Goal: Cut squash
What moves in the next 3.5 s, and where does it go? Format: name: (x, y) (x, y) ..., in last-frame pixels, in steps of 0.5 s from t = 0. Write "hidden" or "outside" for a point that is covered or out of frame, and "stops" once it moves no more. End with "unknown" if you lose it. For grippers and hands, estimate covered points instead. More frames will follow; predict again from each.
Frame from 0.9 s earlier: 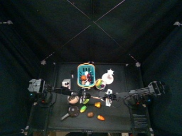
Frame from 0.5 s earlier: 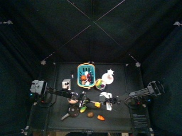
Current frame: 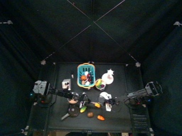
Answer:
yellow toy squash half: (97, 106) (97, 106) (97, 106) (97, 106) (98, 106) (98, 106) (98, 106) (98, 110)

